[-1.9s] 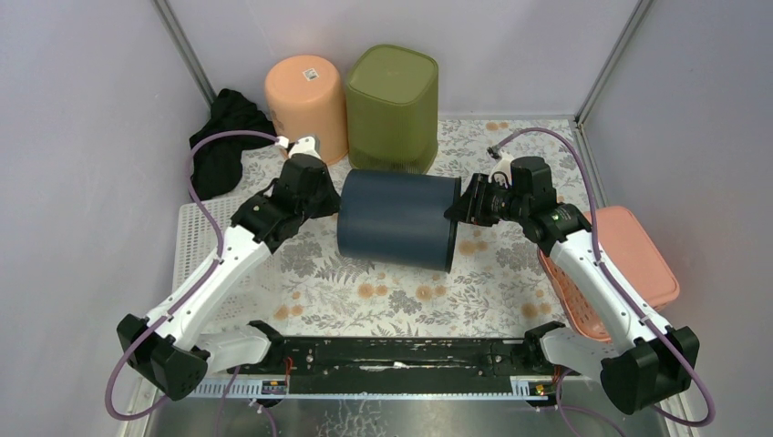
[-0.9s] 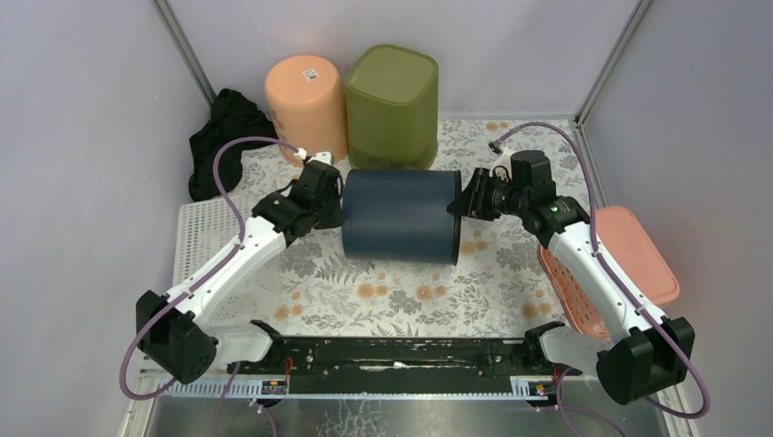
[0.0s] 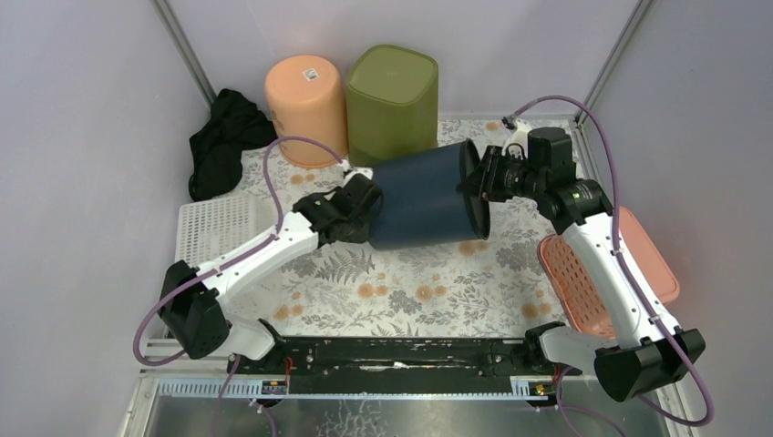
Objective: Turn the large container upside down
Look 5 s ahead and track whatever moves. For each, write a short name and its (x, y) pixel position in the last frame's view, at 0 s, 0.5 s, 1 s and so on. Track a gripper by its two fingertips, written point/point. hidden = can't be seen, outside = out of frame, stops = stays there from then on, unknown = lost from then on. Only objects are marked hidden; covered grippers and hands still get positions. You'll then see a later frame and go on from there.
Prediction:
large dark blue bin: (426, 197) (433, 204) (438, 202) (442, 195) (445, 192) (449, 191) (454, 190) (459, 186) (463, 183) stops
robot's left gripper: (365, 236)/(367, 237) (405, 241)/(407, 241) (408, 240)/(410, 240) (359, 158)/(364, 158) (385, 158)/(390, 158) (390, 178)/(395, 179) (385, 184)/(394, 185) (377, 156)/(400, 159) (379, 160)/(399, 163) (384, 144)/(402, 145) (393, 156)/(410, 158)
robot's right gripper: (458, 187)/(463, 188) (452, 202)/(457, 202) (453, 219)/(474, 219) (468, 227)/(489, 230) (464, 221)/(483, 224) (466, 221)/(485, 224) (466, 217)/(489, 222) (470, 212)/(493, 219) (478, 207)/(500, 215) (480, 212)/(496, 219) (477, 211)/(491, 217)

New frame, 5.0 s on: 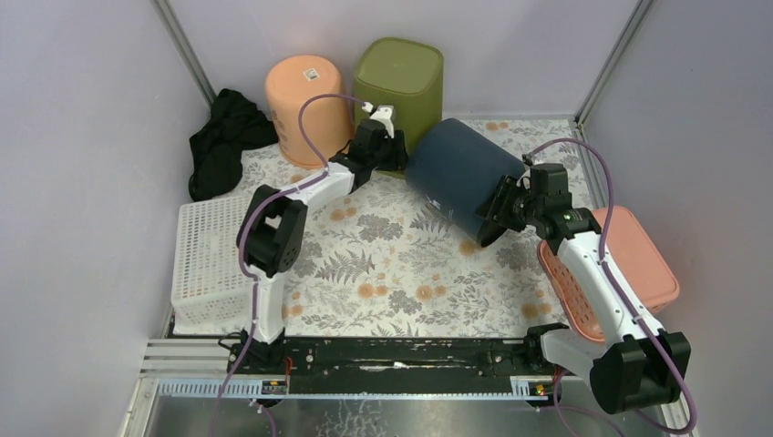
large dark blue bin: (465, 179) (466, 179) (466, 179) (465, 179) (464, 180) (466, 179) (469, 179) (465, 185) (461, 192) (452, 199) (443, 204)
robot's left gripper: (393, 155)/(410, 156) (405, 172)/(422, 175) (392, 159)/(407, 162) (411, 150)/(418, 154) (405, 160)/(407, 163) (399, 140)/(407, 145) (414, 154)/(421, 157) (417, 161)/(421, 164) (413, 189)/(420, 194) (406, 217)/(421, 224) (395, 233)/(414, 241)

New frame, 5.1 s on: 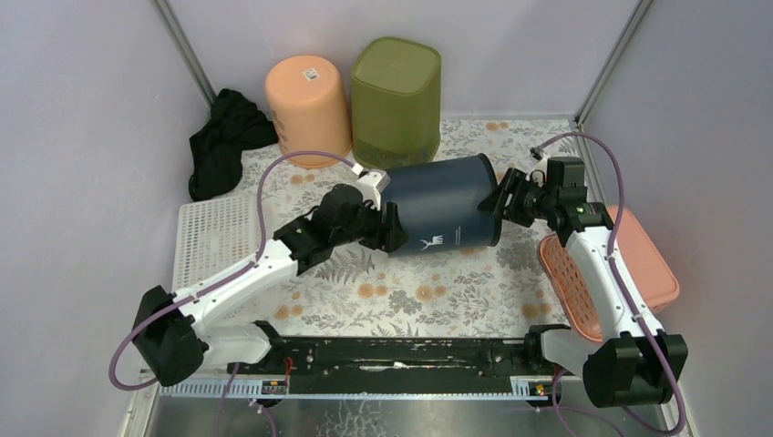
large dark blue bin: (441, 205) (428, 205) (426, 205) (425, 206) (426, 206) (426, 205) (433, 202) (446, 197) (455, 201) (462, 208) (492, 209)
robot's left gripper: (393, 233)/(413, 242) (375, 227)/(400, 233) (364, 223)/(389, 226) (349, 210)/(353, 210) (359, 213)/(360, 213) (367, 218)/(368, 218) (372, 223)/(373, 224) (383, 232)/(384, 232) (404, 234)/(404, 234) (403, 233)/(404, 233) (413, 212)/(418, 213)
robot's right gripper: (480, 206)/(497, 213) (480, 200)/(485, 202) (479, 202)/(483, 204) (479, 202)/(482, 204) (478, 200)/(482, 202) (478, 200)/(481, 202) (480, 192)/(484, 194) (484, 180)/(488, 181) (478, 186)/(482, 188) (477, 184)/(481, 186) (481, 200)/(498, 208)

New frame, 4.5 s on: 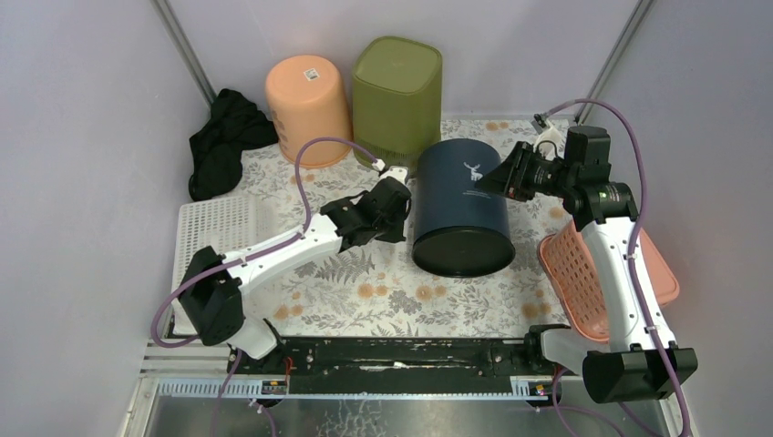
large dark blue bin: (463, 209) (494, 209) (526, 210) (534, 211) (538, 211) (537, 211) (513, 209) (487, 208) (470, 207) (454, 216) (441, 227)
salmon plastic basket: (609, 272) (617, 270) (626, 269) stops
robot's left gripper: (403, 233)/(404, 233) (416, 205)/(422, 206) (439, 175)/(444, 176) (428, 182)/(437, 184) (400, 186)/(433, 194) (391, 198)/(424, 205) (388, 199)/(421, 206) (388, 217)/(419, 223) (388, 236)/(419, 244) (409, 265)/(440, 277) (437, 277)/(467, 294)
robot's right gripper: (476, 183)/(481, 185) (484, 200)/(501, 208) (485, 205)/(500, 211) (487, 192)/(516, 205) (516, 165)/(552, 180) (559, 165)/(591, 186) (534, 160)/(556, 178) (502, 172)/(524, 186) (481, 178)/(504, 189) (472, 191)/(495, 199) (464, 190)/(489, 196)

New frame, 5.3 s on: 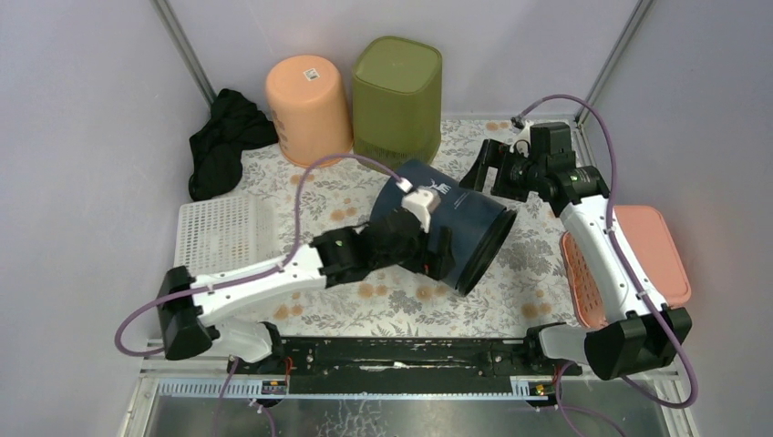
large dark blue bin: (443, 226) (446, 216) (458, 200) (460, 193) (460, 190) (460, 190) (464, 188) (471, 185) (488, 178) (510, 167) (521, 162)
robot's left gripper: (423, 251)/(456, 266) (357, 181)/(391, 184) (375, 159)/(403, 165) (400, 161)/(420, 168) (398, 155)/(418, 163) (388, 145)/(409, 151) (396, 142)/(412, 148) (419, 141)/(432, 149) (431, 141)/(442, 150) (442, 141)/(451, 151) (441, 148)/(450, 158)
robot's right gripper: (462, 183)/(491, 191) (475, 196)/(505, 205) (476, 222)/(503, 236) (467, 211)/(488, 222) (455, 211)/(475, 221) (453, 212)/(472, 221) (457, 214)/(475, 223) (458, 215)/(475, 225) (488, 211)/(514, 225) (514, 213)/(518, 216) (519, 204)/(519, 204)

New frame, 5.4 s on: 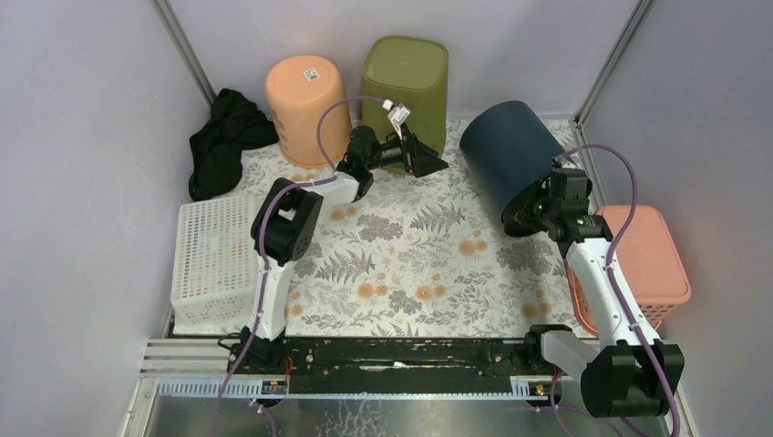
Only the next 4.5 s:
large dark blue bin: (516, 164) (507, 171) (489, 180) (487, 180) (488, 180) (488, 180) (488, 183) (494, 195) (500, 212) (499, 220)
robot's left gripper: (438, 149)/(447, 160) (427, 142)/(438, 153) (432, 114)/(445, 128) (443, 121)/(456, 134) (443, 123)/(456, 136) (441, 124)/(459, 135) (451, 120)/(465, 133) (448, 145)/(459, 158) (441, 181)/(450, 196) (437, 196)/(445, 215)
robot's right gripper: (513, 212)/(513, 212) (493, 219)/(493, 219) (477, 233)/(477, 233) (472, 233)/(472, 233) (471, 231)/(471, 231) (471, 232)/(471, 232) (471, 234)/(471, 234) (465, 244)/(465, 244) (464, 248)/(469, 248) (508, 207)/(537, 216)

